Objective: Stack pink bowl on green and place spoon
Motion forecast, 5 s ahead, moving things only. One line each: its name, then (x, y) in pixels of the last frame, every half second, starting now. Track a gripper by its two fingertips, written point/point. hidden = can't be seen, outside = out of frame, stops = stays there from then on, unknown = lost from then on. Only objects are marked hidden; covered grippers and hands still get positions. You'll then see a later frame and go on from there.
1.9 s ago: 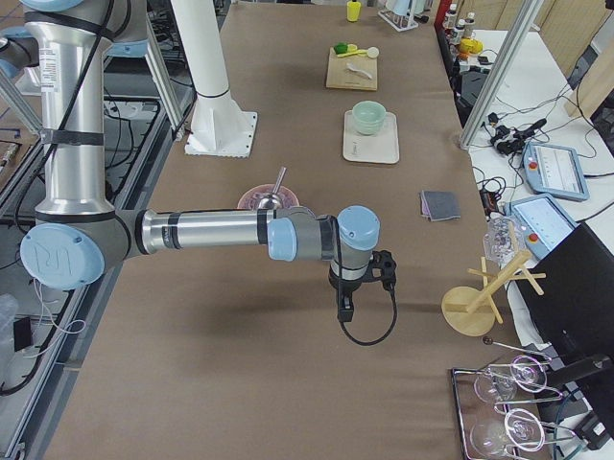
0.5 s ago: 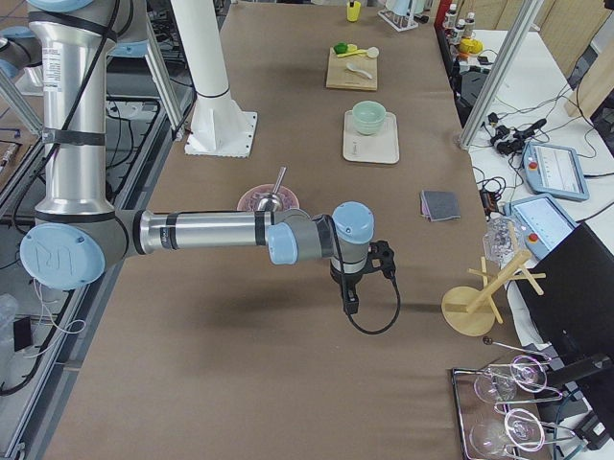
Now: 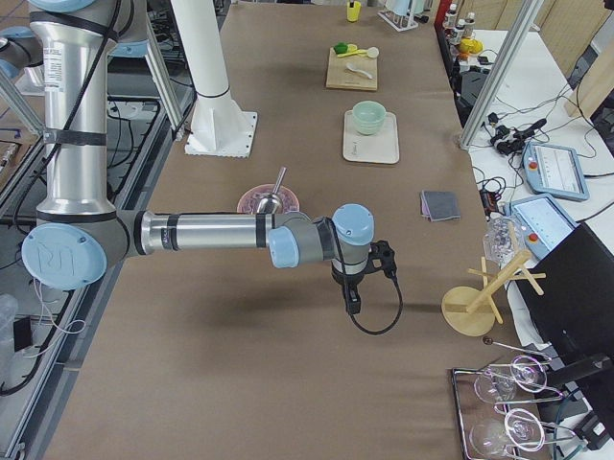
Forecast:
small pink bowl: hidden hidden hidden (348, 248) (348, 248) (350, 244) (373, 198) (367, 146) (362, 97) (360, 91) (360, 91)
left gripper: (354, 314)/(354, 310) (353, 319)/(353, 314) (354, 305)/(354, 298) (355, 281)/(355, 270) (352, 272)/(352, 263) (351, 265)/(351, 260) (371, 218)/(371, 213) (363, 162)/(363, 158) (355, 111)/(356, 107) (352, 103)/(353, 100) (352, 104)/(353, 101)
right gripper: outside outside outside outside outside (356, 14)/(356, 11) (362, 32)/(362, 28) (364, 50)/(364, 45) (366, 67)/(366, 62) (367, 75)/(367, 71) (368, 76)/(368, 73)

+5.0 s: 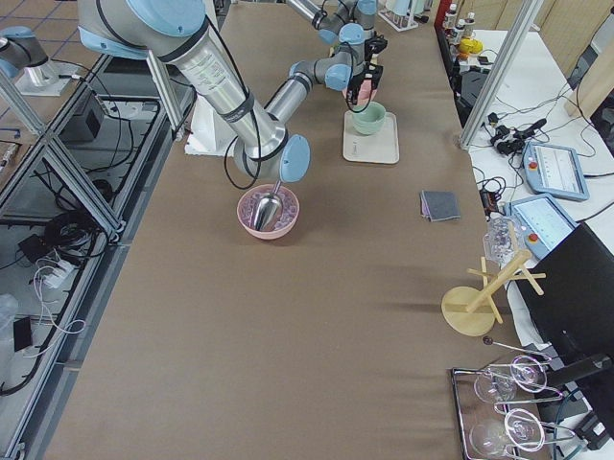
small pink bowl: (360, 91) hidden hidden hidden hidden (368, 109) stops
left gripper: (352, 104)/(353, 101) (355, 117)/(356, 112) (358, 130)/(359, 124) (362, 143)/(363, 136) (367, 163)/(367, 156) (372, 183)/(372, 176) (380, 224)/(380, 217) (389, 269)/(388, 262) (396, 310)/(395, 304) (393, 317)/(393, 311) (390, 322)/(390, 317)
right gripper: (368, 76)/(368, 73) (372, 73)/(372, 70) (375, 71)/(375, 68) (378, 68)/(378, 65) (378, 81)/(378, 78) (378, 94)/(378, 92) (375, 75)/(375, 72) (370, 48)/(370, 45) (366, 22)/(366, 19) (359, 13)/(359, 10) (354, 6)/(354, 3)

